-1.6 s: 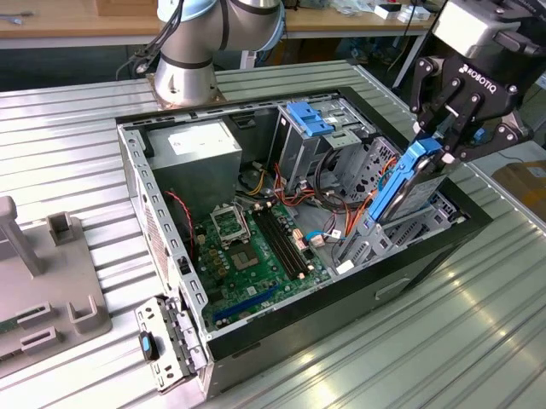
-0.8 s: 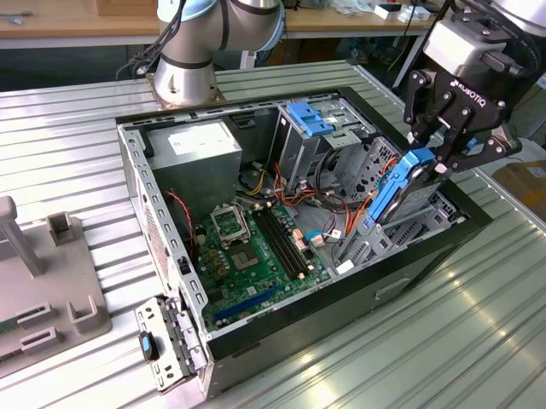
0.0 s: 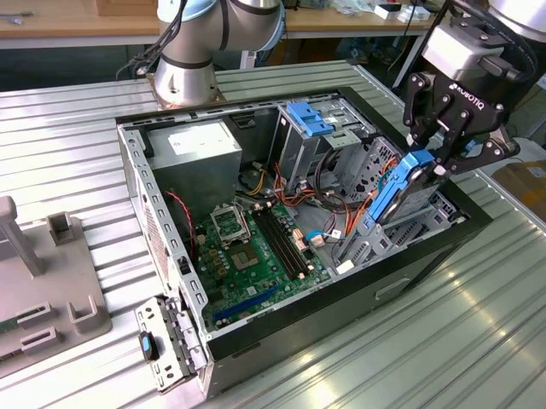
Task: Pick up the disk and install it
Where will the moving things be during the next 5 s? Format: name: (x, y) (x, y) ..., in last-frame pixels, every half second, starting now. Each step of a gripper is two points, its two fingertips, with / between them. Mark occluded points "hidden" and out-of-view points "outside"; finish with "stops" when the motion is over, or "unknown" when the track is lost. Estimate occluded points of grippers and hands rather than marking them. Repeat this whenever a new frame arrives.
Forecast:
hard disk in blue caddy: (410, 193) (408, 196) (406, 200) (402, 205) (399, 210) (395, 215) stops
black Robotiq gripper: (416, 164)/(429, 181) (414, 169)/(426, 184) (411, 173)/(423, 189) (407, 179)/(419, 194) (403, 184)/(415, 200) (399, 191)/(411, 206) (398, 194)/(409, 210) stops

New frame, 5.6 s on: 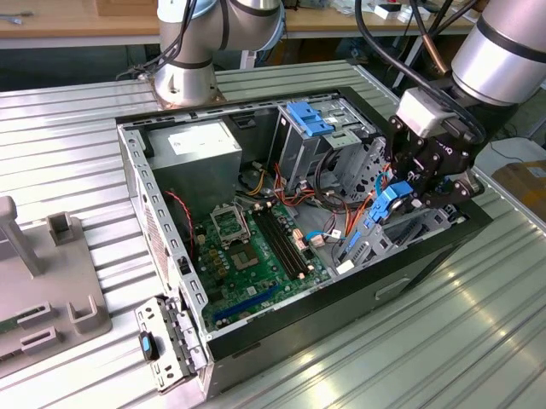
hard disk in blue caddy: (393, 218) (393, 218) (394, 218) (394, 218) (394, 217) (394, 217) (402, 207) (415, 190) (430, 169) (442, 154) (454, 138)
black Robotiq gripper: (398, 195)/(409, 210) (399, 194)/(410, 209) (399, 192)/(411, 208) (400, 191)/(412, 206) (401, 190)/(413, 205) (402, 189)/(414, 204) (411, 177)/(424, 192) (426, 157)/(439, 173) (444, 132)/(459, 148) (457, 113)/(473, 130) (473, 92)/(490, 110)

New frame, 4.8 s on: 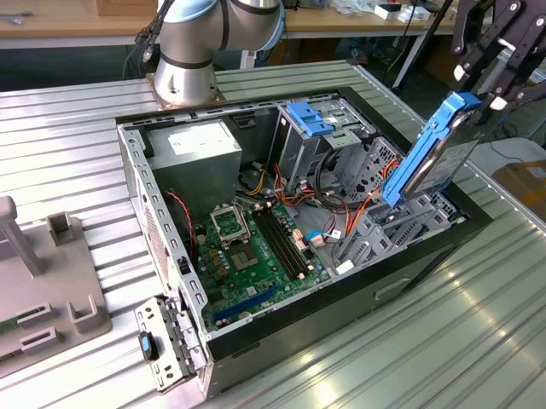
hard disk in blue caddy: (449, 146) (462, 126) (467, 118) (468, 121) (465, 134) (460, 142) (454, 149) (447, 156) (441, 163) (438, 161) (436, 161)
black Robotiq gripper: (466, 102)/(482, 119) (484, 77)/(501, 95) (491, 68)/(509, 86) (492, 70)/(511, 88) (491, 84)/(509, 103) (484, 94)/(501, 112) (476, 103)/(493, 121) (468, 112)/(484, 130) (460, 121)/(475, 138) (455, 120)/(470, 137) (452, 120)/(466, 137)

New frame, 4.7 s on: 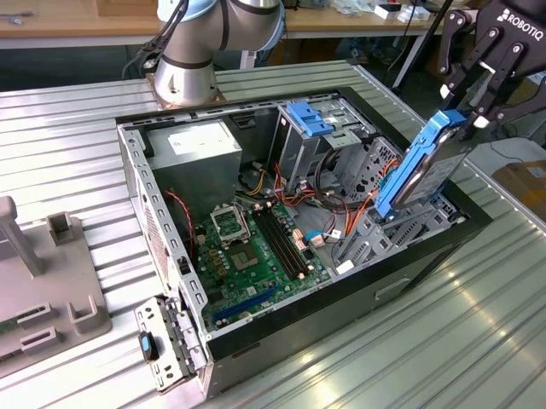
hard disk in blue caddy: (436, 159) (436, 161) (434, 164) (433, 167) (432, 168) (431, 168) (431, 167) (440, 155) (452, 140) (463, 124) (456, 124)
black Robotiq gripper: (452, 118)/(467, 135) (452, 121)/(466, 138) (449, 125)/(463, 142) (447, 128)/(462, 145) (446, 130)/(461, 147) (446, 129)/(461, 146) (446, 129)/(461, 146) (458, 113)/(473, 130) (472, 94)/(489, 111) (486, 74)/(504, 92) (478, 74)/(496, 92)

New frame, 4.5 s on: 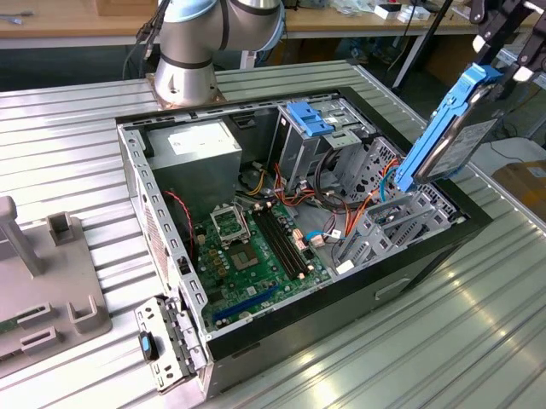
hard disk in blue caddy: (463, 124) (456, 124) (449, 123) (442, 123) (435, 122) (429, 123) (425, 125) (421, 128) (417, 130) (417, 133) (422, 136)
black Robotiq gripper: (486, 74)/(504, 92) (478, 74)/(496, 92) (470, 73)/(487, 91) (462, 73)/(479, 91) (455, 73)/(471, 90) (448, 74)/(464, 92) (443, 78)/(459, 96) (438, 81)/(453, 99) (432, 84)/(448, 102) (431, 88)/(447, 106) (437, 92)/(452, 110)

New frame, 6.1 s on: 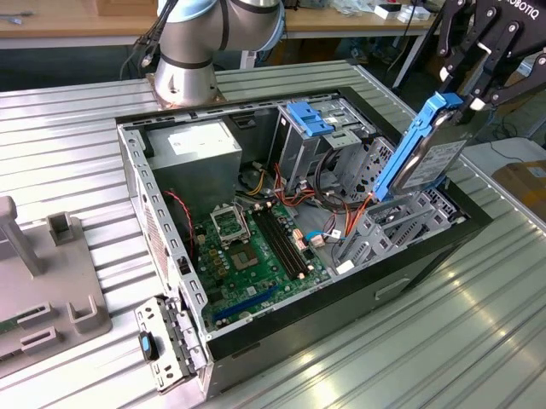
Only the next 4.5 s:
hard disk in blue caddy: (433, 144) (432, 147) (431, 150) (431, 153) (430, 156) (429, 158) (428, 160) (426, 162) stops
black Robotiq gripper: (449, 101)/(463, 119) (447, 105)/(461, 123) (445, 109)/(459, 127) (444, 114)/(457, 131) (442, 118)/(456, 135) (440, 120)/(454, 137) (438, 122)/(452, 139) (435, 124)/(449, 141) stops

